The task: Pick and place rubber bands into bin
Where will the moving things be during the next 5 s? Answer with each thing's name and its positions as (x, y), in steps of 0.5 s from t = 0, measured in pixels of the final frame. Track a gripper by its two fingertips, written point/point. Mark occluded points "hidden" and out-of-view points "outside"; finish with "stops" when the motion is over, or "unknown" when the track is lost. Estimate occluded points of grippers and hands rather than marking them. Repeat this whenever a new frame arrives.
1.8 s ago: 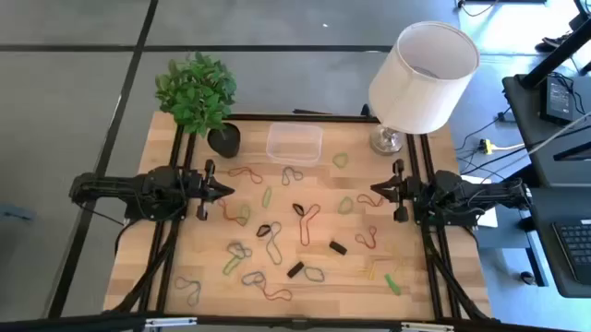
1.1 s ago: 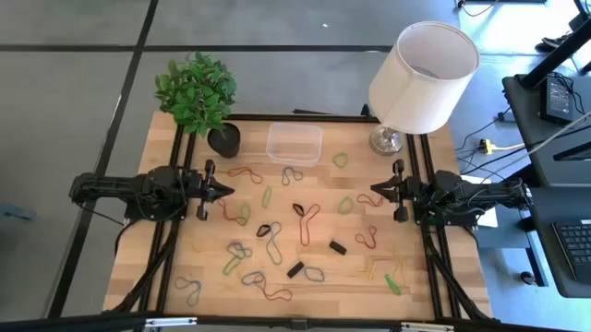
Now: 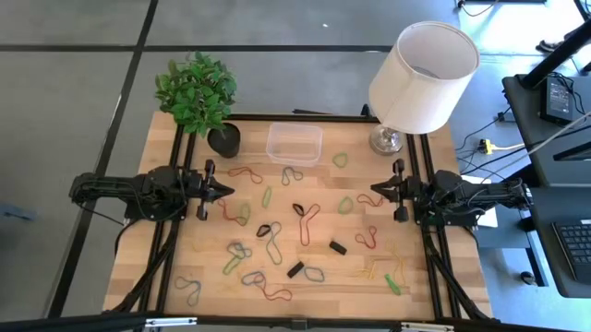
light green rubber band: (340, 160) (340, 160) (340, 160) hidden hidden hidden hidden hidden hidden hidden (292, 151)
robot's right gripper: (371, 189)/(371, 187) (377, 177)/(377, 176) (350, 164)/(350, 164) (342, 171)/(346, 170) (340, 158)/(351, 157) (345, 164)/(345, 164) (330, 164)/(330, 164) (291, 133)/(291, 133) (292, 144)/(292, 144) (291, 146)/(296, 145) (289, 148)/(296, 146)

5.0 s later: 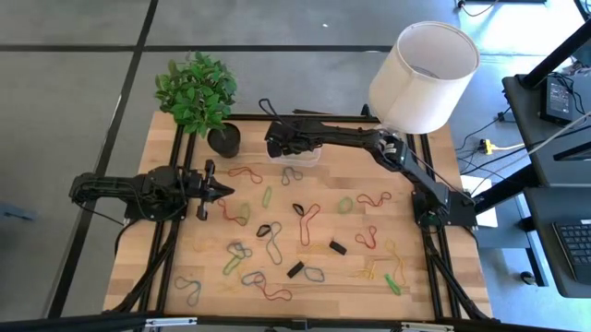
robot's left gripper: (235, 191)/(235, 192) (235, 191)/(235, 192) (234, 189)/(234, 190) (234, 189)/(234, 190) (234, 187)/(234, 187) (254, 181)/(254, 182) (265, 188)/(265, 188) (266, 192)/(266, 192) (260, 187)/(261, 190) (259, 180)/(261, 189) (264, 188)/(264, 188)
robot's right gripper: (289, 148)/(296, 146) (286, 162)/(287, 161) (295, 211)/(295, 211) (314, 227)/(314, 227) (350, 224)/(351, 223) (358, 222)/(358, 222) stops

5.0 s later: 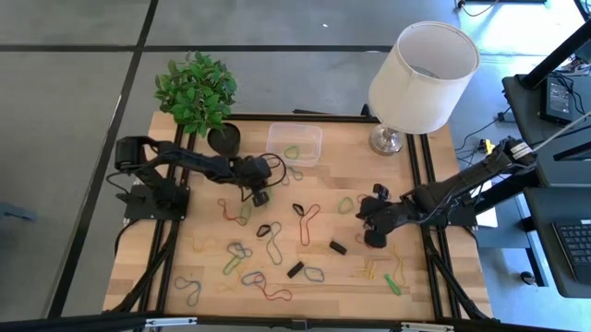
robot's left gripper: (264, 188)/(264, 188) (270, 188)/(270, 188) (289, 153)/(289, 153) (305, 135)/(305, 135) (301, 145)/(302, 148) (303, 137)/(305, 144) (306, 143)/(308, 148) (294, 184)/(294, 184) (270, 209)/(270, 209) (251, 202)/(251, 203) (244, 199)/(244, 200)
robot's right gripper: (357, 218)/(357, 218) (366, 225)/(366, 225) (366, 222)/(366, 222) (363, 213)/(363, 212) (361, 201)/(361, 200) (360, 194)/(360, 193) (359, 194)/(359, 194) (359, 202)/(359, 202) (352, 200)/(352, 200) (318, 206)/(318, 206) (319, 216)/(320, 215)

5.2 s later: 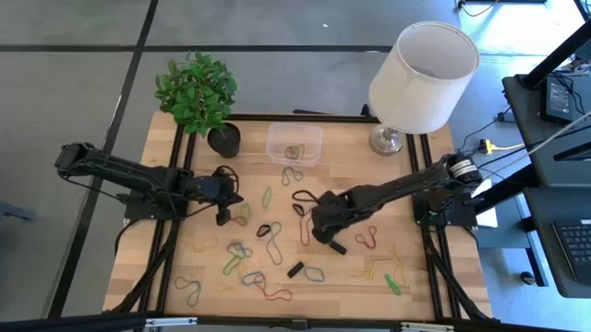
robot's left gripper: (243, 200)/(243, 200) (243, 201)/(243, 201) (243, 202)/(243, 203) (248, 200)/(248, 200) (249, 190)/(249, 190) (249, 186)/(249, 187) (249, 185)/(249, 185) (249, 190)/(249, 190) (248, 199)/(248, 199) (246, 204)/(246, 204) (245, 205)/(245, 205)
robot's right gripper: (332, 229)/(333, 227) (340, 253)/(344, 246) (343, 252)/(344, 249) (329, 219)/(329, 219) (296, 156)/(296, 156) (302, 150)/(302, 150) (310, 152)/(311, 147) (311, 151)/(314, 145) (298, 147)/(298, 146) (291, 179)/(291, 179) (322, 210)/(323, 210)

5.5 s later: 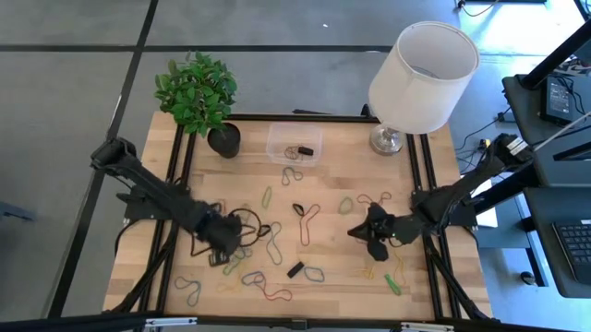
blue rubber band: (189, 290) hidden hidden hidden hidden hidden hidden (284, 138) (284, 139) stops
robot's left gripper: (222, 241)/(222, 242) (197, 270)/(199, 279) (193, 282)/(193, 288) (195, 280)/(195, 280) (214, 286)/(214, 286) (264, 249)/(264, 249) (289, 173)/(289, 173) (293, 133)/(293, 133) (287, 132)/(289, 134) (293, 133)/(294, 135) (307, 178)/(307, 178)
robot's right gripper: (348, 234)/(348, 234) (349, 238)/(349, 238) (348, 239)/(348, 239) (346, 237)/(346, 236) (346, 237)/(346, 236) (348, 240)/(348, 239) (350, 240)/(350, 240) (348, 203)/(348, 202) (350, 186)/(350, 186) (349, 191)/(349, 191) (356, 193)/(356, 193)

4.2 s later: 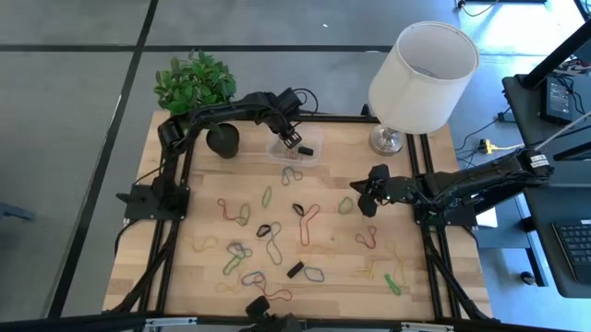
robot's left gripper: (287, 131)/(290, 134) (303, 146)/(303, 146) (304, 188)/(304, 188) (281, 196)/(281, 196) (256, 197)/(256, 197) (254, 197)/(254, 197) (254, 200)/(254, 200) (254, 201)/(254, 201) (255, 197)/(255, 198) (258, 197)/(258, 197) (260, 191)/(260, 191)
robot's right gripper: (350, 185)/(350, 185) (353, 194)/(353, 194) (356, 194)/(356, 194) (367, 208)/(367, 208) (383, 257)/(384, 256) (388, 277)/(394, 273) (387, 278)/(390, 275) (381, 267)/(381, 267) (335, 201)/(335, 201) (300, 136)/(300, 136) (300, 138)/(300, 138)

